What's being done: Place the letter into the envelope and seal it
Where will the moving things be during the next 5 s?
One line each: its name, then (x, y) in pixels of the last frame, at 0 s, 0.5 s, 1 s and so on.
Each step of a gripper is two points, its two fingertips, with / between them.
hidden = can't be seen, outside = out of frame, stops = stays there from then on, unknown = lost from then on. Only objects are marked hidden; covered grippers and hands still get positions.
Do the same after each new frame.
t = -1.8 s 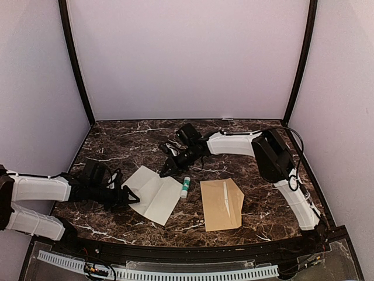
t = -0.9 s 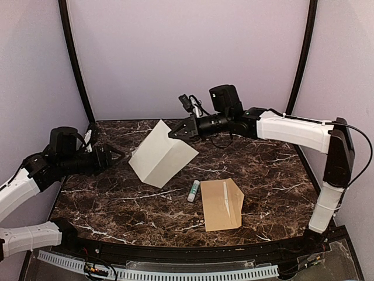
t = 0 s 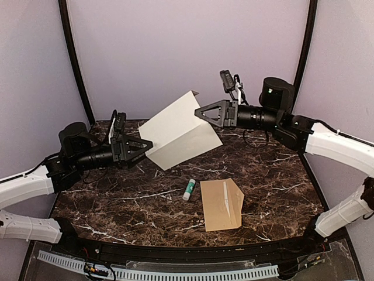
white paper letter: (179, 131) (182, 135) (179, 152) (193, 179) (204, 197) (208, 200) (218, 184) (222, 158) (220, 143) (216, 145) (217, 147)
robot's left gripper: (150, 152)/(152, 145) (153, 140)/(153, 136) (154, 142)/(154, 142) (178, 177)/(178, 177) (186, 190)/(187, 190) (187, 190)/(187, 190) (178, 172)/(186, 177) (171, 155)/(179, 152) (202, 155)/(206, 149) (211, 148)/(211, 145) (210, 147)/(210, 147)
robot's right gripper: (196, 113)/(196, 113) (201, 117)/(201, 117) (209, 121)/(214, 125) (203, 145)/(213, 141) (200, 187)/(203, 181) (200, 189)/(202, 187) (209, 176)/(209, 176) (224, 144)/(224, 145) (222, 129)/(222, 129) (219, 132)/(219, 132) (225, 135)/(231, 138)

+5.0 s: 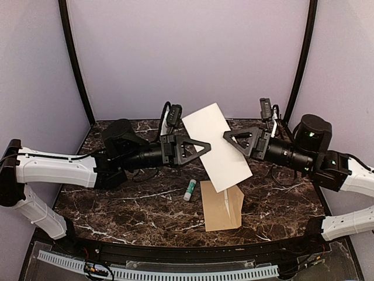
white paper letter: (217, 148) (215, 160) (215, 165) (216, 166) (218, 150) (219, 142) (224, 148) (236, 182) (241, 201) (241, 206) (240, 206)
robot's left gripper: (210, 147)/(210, 147) (209, 160)/(209, 160) (208, 160)/(209, 161) (196, 141)/(196, 141) (203, 162)/(202, 162) (211, 181)/(210, 181) (210, 181)/(211, 181) (203, 209)/(211, 208) (204, 211)/(213, 209) (199, 209)/(210, 208) (201, 205)/(209, 204)
robot's right gripper: (225, 135)/(231, 138) (221, 151)/(224, 152) (220, 155)/(220, 155) (220, 158)/(220, 158) (223, 140)/(223, 140) (225, 131)/(225, 131) (231, 134)/(231, 134) (242, 177)/(242, 177) (243, 192)/(243, 192) (242, 198)/(242, 198) (241, 198)/(241, 198)

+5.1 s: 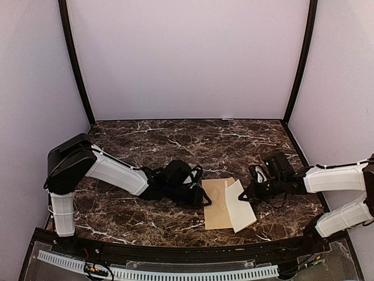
white paper letter: (240, 206) (237, 200) (239, 203) (240, 204) (243, 193) (242, 197) (240, 198) (236, 199) (232, 200) stops
robot's right gripper: (240, 198)/(240, 198) (235, 191)/(235, 191) (238, 194)/(238, 194) (240, 196)/(240, 196) (246, 186)/(246, 186) (247, 192)/(247, 192) (244, 189)/(244, 189) (240, 192)/(240, 192) (235, 194)/(235, 194) (233, 195)/(233, 195) (237, 193)/(245, 195)

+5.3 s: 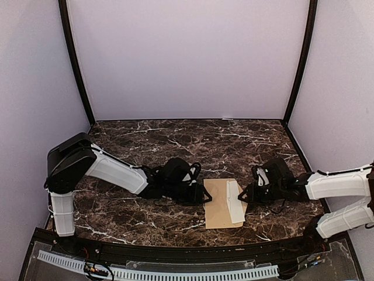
white paper letter: (230, 203) (229, 202) (227, 202) (223, 202) (221, 202) stops
robot's left gripper: (201, 200)/(210, 199) (201, 202)/(208, 201) (202, 202)/(206, 202) (204, 205)/(207, 204) (205, 205)/(208, 204) (203, 202)/(209, 202) (201, 196)/(208, 196) (204, 196)/(207, 196) (204, 195)/(207, 195) (188, 170)/(202, 169) (178, 185)/(194, 185)
robot's right gripper: (239, 197)/(245, 199) (239, 201)/(242, 202) (238, 202)/(239, 202) (234, 202)/(235, 202) (232, 201)/(232, 201) (229, 192)/(234, 193) (227, 192)/(232, 193) (226, 192)/(230, 193) (226, 192)/(230, 192) (228, 177)/(237, 179) (231, 180)/(243, 182)

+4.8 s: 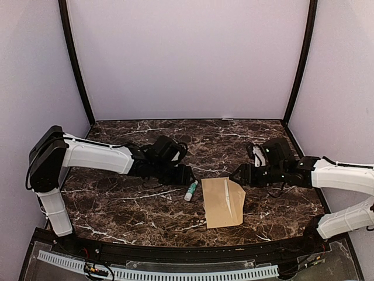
green and white glue stick: (191, 190) hidden hidden (192, 174) (204, 171) (217, 178) (221, 179) (223, 178) (224, 175) (227, 166) (229, 160)
small white glue cap: (188, 197) hidden hidden hidden (201, 179) (206, 188) (209, 189) (212, 188) (213, 184) (216, 173) (217, 168)
robot's left gripper: (179, 180)/(194, 180) (180, 194)/(195, 196) (184, 195)/(193, 197) (184, 192)/(190, 194) (197, 171)/(202, 173) (209, 188)/(212, 191) (214, 187)/(216, 189) (216, 188)/(218, 190) (211, 186)/(219, 190) (207, 176)/(213, 174) (213, 174)/(217, 169)
robot's right gripper: (230, 177)/(241, 179) (230, 180)/(243, 182) (231, 182)/(243, 184) (234, 171)/(248, 175) (235, 164)/(246, 168) (222, 168)/(228, 172) (218, 174)/(220, 177) (219, 172)/(220, 175) (222, 169)/(223, 171) (227, 156)/(227, 158) (228, 152)/(228, 153)

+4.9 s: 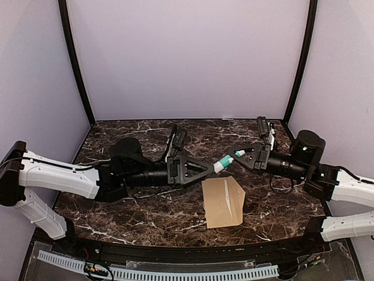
green and white glue stick: (229, 160) (227, 159) (226, 160) (226, 161) (228, 163) (234, 161) (242, 151) (239, 158) (239, 162) (239, 164) (238, 166)
small white glue cap: (217, 168) (216, 166) (215, 167) (214, 168) (214, 170) (210, 176) (198, 187) (166, 191) hidden hidden (141, 201)
robot's left gripper: (210, 174)/(213, 169) (220, 176)/(222, 173) (219, 173)/(220, 169) (218, 171)/(219, 168) (218, 172)/(219, 170) (216, 177)/(216, 175) (201, 187)/(202, 186) (164, 192)/(169, 192) (140, 192)/(145, 193) (140, 197)/(148, 199) (136, 196)/(154, 199)
robot's right gripper: (228, 151)/(229, 153) (226, 151)/(227, 153) (225, 152)/(225, 154) (226, 153)/(226, 154) (228, 155)/(229, 157) (236, 151)/(236, 153) (243, 144)/(244, 147) (239, 152)/(241, 154) (239, 156)/(241, 158) (239, 158)/(241, 160) (238, 160)/(240, 162)

